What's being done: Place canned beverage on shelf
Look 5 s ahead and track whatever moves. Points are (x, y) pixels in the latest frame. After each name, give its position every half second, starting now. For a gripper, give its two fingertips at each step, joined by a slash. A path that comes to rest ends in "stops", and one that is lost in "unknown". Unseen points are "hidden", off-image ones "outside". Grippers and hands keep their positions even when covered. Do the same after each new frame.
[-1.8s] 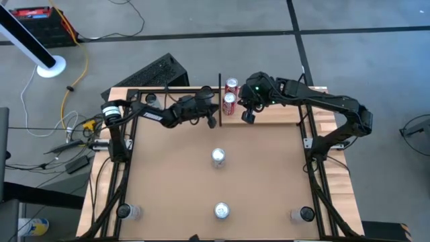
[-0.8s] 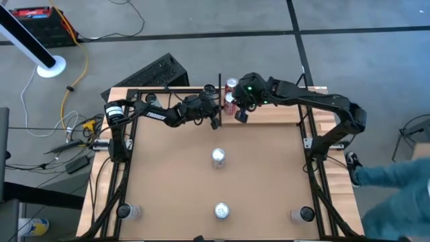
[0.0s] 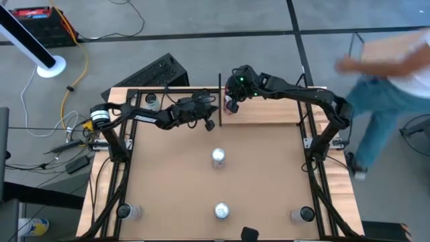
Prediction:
robot's left gripper: (218, 107)/(218, 107) (205, 105)/(205, 105) (203, 106)/(203, 106) (203, 106)/(203, 106) (203, 107)/(203, 107) (203, 107)/(203, 107) (198, 100)/(198, 100) (203, 87)/(209, 97) (203, 88)/(211, 101) (203, 89)/(209, 98) (198, 91)/(202, 100)
robot's right gripper: (225, 94)/(225, 93) (225, 96)/(225, 96) (228, 96)/(228, 96) (228, 101)/(228, 101) (231, 101)/(231, 100) (232, 101)/(232, 100) (239, 96)/(239, 96) (242, 106)/(242, 106) (242, 107)/(242, 107) (243, 106)/(243, 105) (248, 111)/(248, 111)

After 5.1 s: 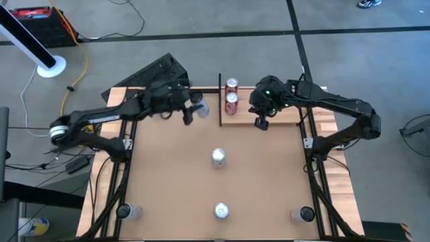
white can with black lid: (200, 105) (229, 130) (242, 134) (239, 139) (238, 141) (238, 141) (238, 141) (237, 141) (237, 140) (241, 128) (250, 102)
robot's left gripper: (199, 95)/(203, 105) (230, 118)/(230, 129) (245, 126)/(245, 137) (243, 130)/(243, 140) (231, 112)/(232, 128) (176, 104)/(181, 120) (164, 107)/(168, 122) stops
robot's right gripper: (249, 111)/(249, 111) (260, 112)/(260, 111) (258, 113)/(258, 113) (257, 113)/(257, 113) (257, 118)/(257, 117) (246, 132)/(246, 127) (238, 142)/(241, 126) (238, 145)/(240, 129) (237, 143)/(239, 130) (243, 134)/(245, 123) (251, 100)/(253, 90)

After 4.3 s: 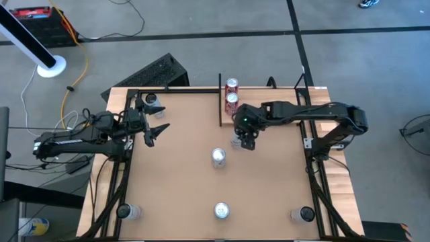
white can with black lid: (237, 138) (249, 109) (248, 91) (250, 88) stops
robot's left gripper: (166, 108)/(170, 123) (165, 107)/(170, 122) (164, 105)/(169, 119) (165, 107)/(170, 121) (165, 107)/(170, 121) (165, 107)/(170, 121) (165, 107)/(170, 121) (165, 107)/(170, 121) (164, 106)/(169, 121) (164, 106)/(169, 121) (154, 98)/(164, 109)
robot's right gripper: (238, 139)/(240, 128) (251, 111)/(253, 100) (249, 90)/(250, 81) (251, 88)/(253, 79) (251, 88)/(253, 79) (251, 87)/(253, 78) (250, 88)/(253, 78) (251, 88)/(253, 79) (251, 89)/(253, 79) (250, 90)/(253, 77) (249, 84)/(253, 69)

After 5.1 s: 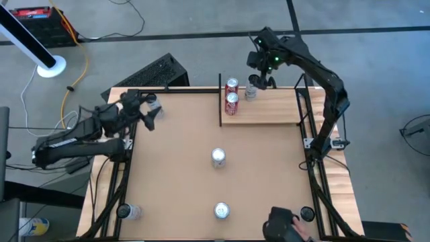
white can with black lid: (155, 106) (155, 106) (155, 106) (155, 106) (155, 106) (164, 110) (179, 118) hidden hidden hidden (220, 134)
robot's left gripper: (151, 96)/(162, 106) (142, 89)/(154, 95) (147, 91)/(158, 97) (147, 95)/(158, 102) (149, 97)/(159, 104) (155, 101)/(162, 108) (188, 114)/(193, 123) (216, 119)/(219, 129) (219, 122)/(223, 134) (220, 118)/(223, 131) (203, 97)/(208, 112)
robot's right gripper: (250, 84)/(253, 69) (252, 96)/(254, 80) (257, 98)/(259, 81) (257, 98)/(259, 81) (257, 98)/(258, 81) (258, 99)/(260, 82) (263, 115)/(262, 100) (273, 130)/(272, 114) (271, 132)/(270, 116) (266, 131)/(266, 116) (247, 128)/(250, 113)

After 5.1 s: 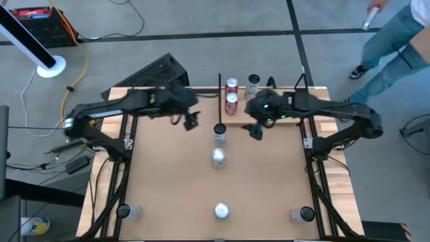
white can with black lid: (220, 134) (220, 134) (220, 134) (220, 134) (220, 136) (233, 136) (248, 115) (252, 104) stops
robot's left gripper: (194, 96)/(200, 111) (185, 110)/(189, 123) (187, 113)/(190, 127) stops
robot's right gripper: (241, 128)/(244, 113) (222, 127)/(229, 114) (216, 134)/(222, 120) (217, 135)/(223, 121) (217, 136)/(222, 123) (228, 135)/(231, 124) (248, 113)/(250, 102) (250, 101)/(252, 91) (250, 100)/(251, 91) (249, 101)/(252, 88) (252, 99)/(256, 84)

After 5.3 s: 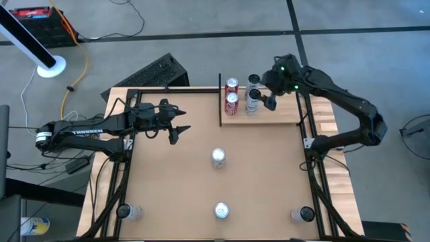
robot's right gripper: (255, 99)/(259, 84) (253, 123)/(254, 117) (253, 111)/(253, 111) (252, 106)/(252, 106) (251, 119)/(251, 118) (272, 178)/(272, 178) (305, 210)/(306, 209) (310, 215)/(316, 213) (308, 224)/(323, 216) (300, 221)/(315, 210) (301, 221)/(316, 210)

